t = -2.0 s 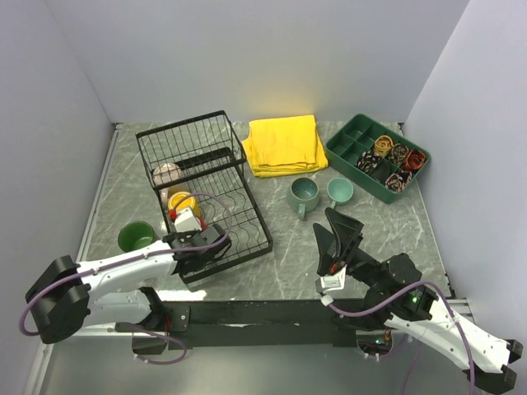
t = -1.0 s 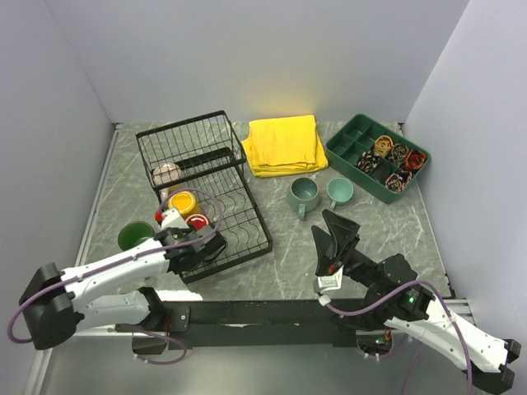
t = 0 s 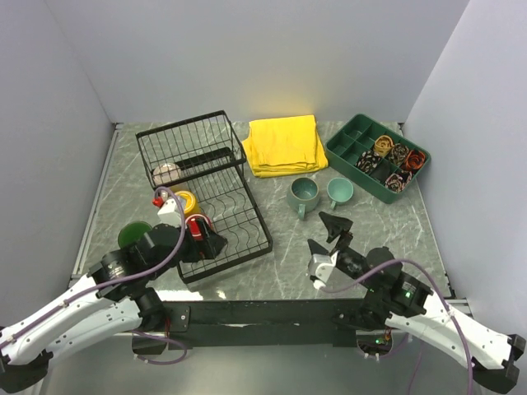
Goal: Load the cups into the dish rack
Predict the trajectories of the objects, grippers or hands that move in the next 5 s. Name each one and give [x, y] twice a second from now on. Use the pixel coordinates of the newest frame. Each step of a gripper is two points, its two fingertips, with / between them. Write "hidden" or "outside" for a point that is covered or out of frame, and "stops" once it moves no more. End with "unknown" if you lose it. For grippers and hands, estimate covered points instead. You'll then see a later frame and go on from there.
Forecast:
large speckled teal mug: [303, 196] [303, 196] [303, 196] [303, 196] [303, 196] [303, 196] [298, 198] [298, 168] [303, 141] [288, 148] [280, 147]
robot's left gripper: [201, 242]/[226, 240] [208, 233]/[232, 233] [215, 232]/[237, 232] [220, 231]/[240, 232] [221, 232]/[240, 231] [221, 231]/[239, 230] [224, 232]/[240, 230] [236, 226]/[245, 221] [270, 201]/[270, 201] [290, 189]/[280, 197] [298, 183]/[291, 186]
robot's right gripper: [308, 239]/[318, 213] [306, 229]/[318, 198] [307, 214]/[321, 188] [310, 192]/[327, 171] [302, 171]/[320, 157] [302, 184]/[317, 174] [307, 190]/[308, 189] [305, 173]/[306, 172] [319, 117]/[321, 115] [296, 126]/[297, 124] [290, 122]/[291, 120]

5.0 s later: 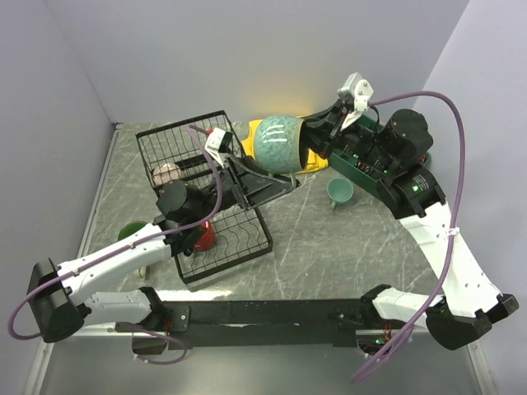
large speckled teal mug: [279, 146] [281, 151] [253, 176] [230, 209] [229, 207] [230, 203] [229, 192] [227, 186] stops
robot's left gripper: [299, 183]/[292, 185] [297, 187]/[296, 188] [266, 207]/[267, 206] [234, 236]/[238, 235] [230, 234]/[235, 234] [229, 223]/[234, 222] [229, 213]/[234, 212] [225, 210]/[236, 207] [223, 209]/[241, 207] [232, 206]/[240, 207] [243, 198]/[243, 198]
robot's right gripper: [289, 123]/[290, 121] [290, 130]/[292, 127] [297, 182]/[316, 150] [325, 197]/[352, 175] [330, 209]/[356, 193] [335, 205]/[363, 191] [339, 202]/[367, 189] stops

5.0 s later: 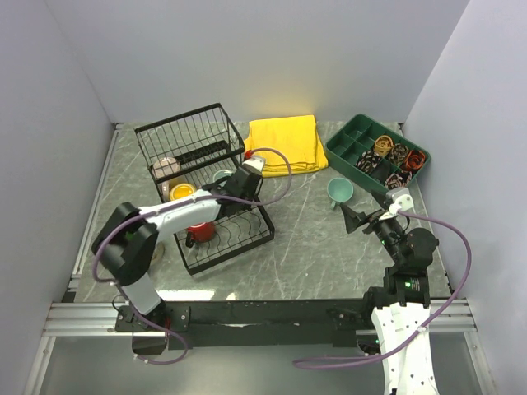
large speckled teal mug: [224, 184] [221, 179] [213, 175] stops
robot's left gripper: [243, 198]/[243, 198] [231, 196]/[232, 196] [227, 186]/[233, 189] [221, 184]/[241, 192] [174, 201]/[203, 200] [163, 221]/[187, 210] [154, 224]/[178, 208] [132, 224]/[156, 203] [112, 235]/[129, 208] [118, 254]/[130, 225] [127, 257]/[136, 234]
robot's right gripper: [342, 202]/[370, 189] [342, 202]/[371, 189] [342, 202]/[371, 189] [337, 209]/[364, 191] [335, 212]/[360, 194] [333, 214]/[357, 197] stops

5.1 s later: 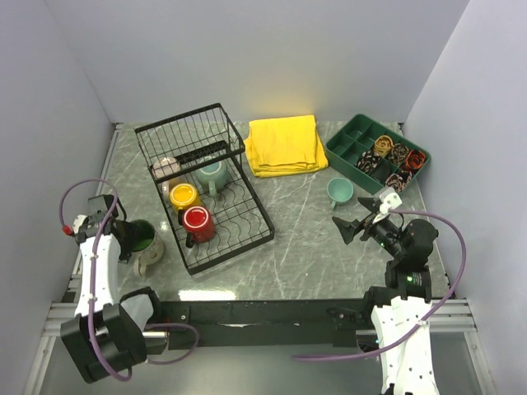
cream floral mug with green interior: [143, 244] [141, 239] [131, 226] [122, 186] [123, 121] [202, 110] [257, 129] [286, 134] [297, 137] [302, 141] [305, 148]
robot's left gripper: [129, 256]/[136, 238] [129, 252]/[131, 244] [125, 246]/[125, 244] [98, 198]/[99, 195] [113, 137]/[114, 135] [195, 120]/[195, 119] [284, 146]/[284, 145] [297, 146]/[297, 145] [296, 147]/[295, 146] [303, 151]/[303, 150] [299, 159]/[297, 151]
robot's right gripper: [333, 216]/[357, 198] [335, 215]/[359, 197] [335, 215]/[360, 197] [335, 215]/[359, 197] [334, 216]/[357, 198] [325, 225]/[340, 202] [302, 210]/[302, 181] [300, 188]/[300, 168] [301, 172]/[299, 162] [299, 172]/[299, 170] [305, 180]/[304, 177]

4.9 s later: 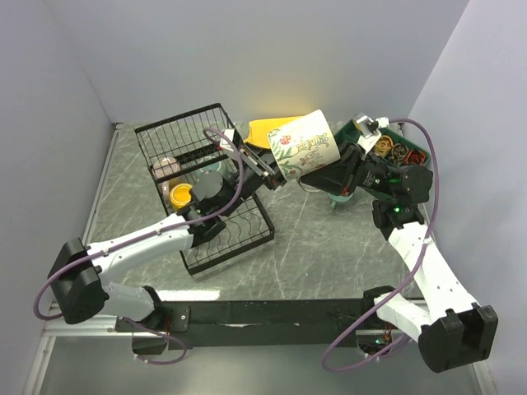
cream floral mug with green interior: [304, 146] [306, 155] [290, 172] [257, 198] [240, 207] [237, 203] [230, 205] [225, 195] [228, 189] stops
robot's left gripper: [303, 155]/[302, 150] [278, 169]/[276, 158] [241, 191]/[247, 185] [200, 208]/[206, 208] [167, 222]/[172, 220] [163, 226]/[168, 222] [164, 227]/[170, 223] [162, 228]/[167, 224] [162, 230]/[167, 226] [185, 234]/[196, 230] [202, 240]/[213, 235]
robot's right gripper: [303, 177]/[302, 175] [310, 184]/[309, 181] [296, 198]/[296, 196] [266, 222]/[266, 220] [252, 226]/[254, 224] [251, 218]/[253, 215] [247, 216]/[250, 213] [237, 204]/[243, 196] [240, 204]/[251, 181] [320, 183]/[340, 170] [346, 187]/[362, 191]

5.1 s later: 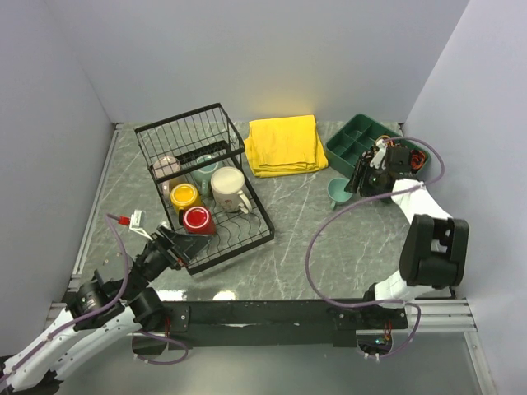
small teal teacup: [339, 192] [340, 192] [336, 181] [318, 168] [301, 177] [298, 181] [297, 180] [276, 183] [255, 189] [249, 205] [245, 216]
robot's left gripper: [203, 240]/[212, 235] [203, 238]/[212, 234] [215, 233]/[220, 231] [272, 215]/[280, 220] [297, 204]/[302, 213] [307, 201]/[308, 210] [313, 208]/[313, 208] [298, 206]/[299, 207] [262, 218]/[263, 218] [235, 236]/[237, 237] [226, 235]/[228, 236]
robot's right gripper: [346, 188]/[361, 192] [346, 193]/[353, 195] [343, 189]/[343, 189] [319, 156]/[319, 156] [298, 172]/[298, 172] [294, 177]/[294, 177] [294, 172]/[294, 171] [295, 190]/[296, 171] [315, 207]/[327, 187] [327, 212]/[343, 195] [332, 210]/[347, 194]

